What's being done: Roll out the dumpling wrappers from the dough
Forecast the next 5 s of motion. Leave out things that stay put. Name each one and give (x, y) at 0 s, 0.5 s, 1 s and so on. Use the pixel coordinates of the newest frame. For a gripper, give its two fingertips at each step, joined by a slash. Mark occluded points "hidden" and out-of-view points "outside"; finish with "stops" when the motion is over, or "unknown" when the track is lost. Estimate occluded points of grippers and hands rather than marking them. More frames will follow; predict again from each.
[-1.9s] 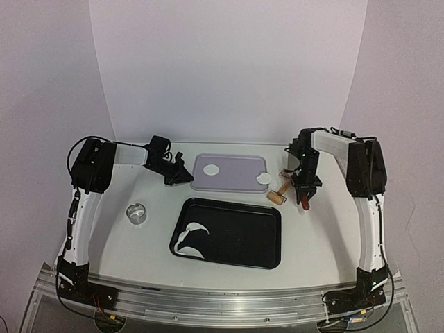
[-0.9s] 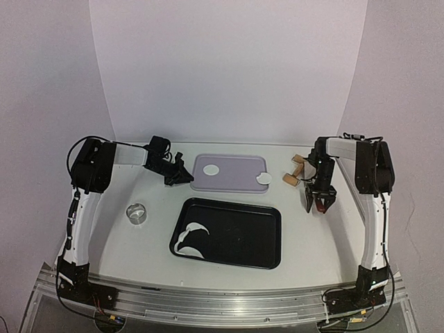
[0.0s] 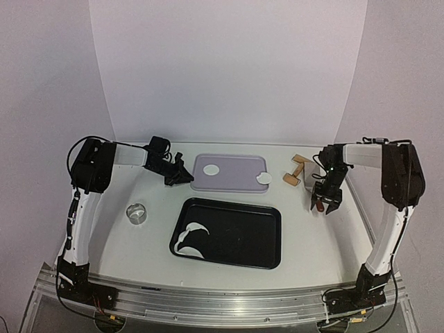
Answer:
metal spatula with red-brown handle: (314, 184) (324, 180) (304, 175) (291, 173) (288, 171) (284, 168) (286, 170) (285, 174) (282, 178) (278, 182) (274, 183)
lavender tray: (230, 173) (230, 173) (230, 173) (229, 172) (228, 166) (227, 161) (226, 167) (226, 174) stops
round dough wrapper: (264, 178) (264, 178) (264, 178) (263, 175) (261, 165) (259, 155) (259, 166) (258, 179) stops
robot's right gripper: (311, 208)/(324, 213) (320, 211)/(325, 212) (313, 190)/(318, 188) (312, 205)/(316, 202) (315, 205)/(319, 203) (304, 205)/(308, 202) (294, 194)/(298, 191) (302, 196)/(307, 194) (292, 207)/(297, 205) (286, 209)/(291, 208) (280, 211)/(286, 210)

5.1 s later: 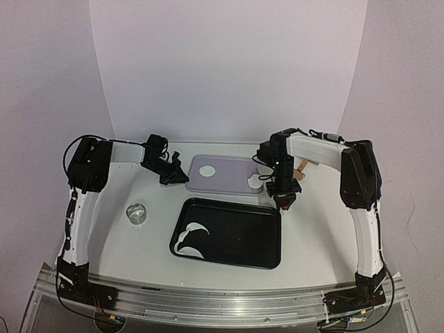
metal spatula with red-brown handle: (273, 183) (257, 175) (260, 167) (297, 182) (294, 184) (331, 200) stops
round dough wrapper: (255, 181) (244, 179) (240, 183) stops
robot's left gripper: (188, 180)/(188, 180) (189, 180)/(189, 180) (189, 180)/(189, 180) (191, 181)/(191, 181) (191, 182)/(193, 181) (183, 178)/(188, 176) (170, 217)/(177, 215) (173, 222)/(180, 220) (166, 217)/(173, 215) (155, 198)/(161, 195) (155, 197)/(162, 195)
robot's right gripper: (279, 210)/(284, 209) (262, 202)/(268, 201) (263, 191)/(268, 190) (301, 207)/(306, 207) (301, 206)/(306, 206) (331, 221)/(336, 222) (322, 220)/(343, 224) (274, 215)/(293, 216) (280, 232)/(283, 232) (275, 230)/(275, 230) (276, 233)/(286, 232)

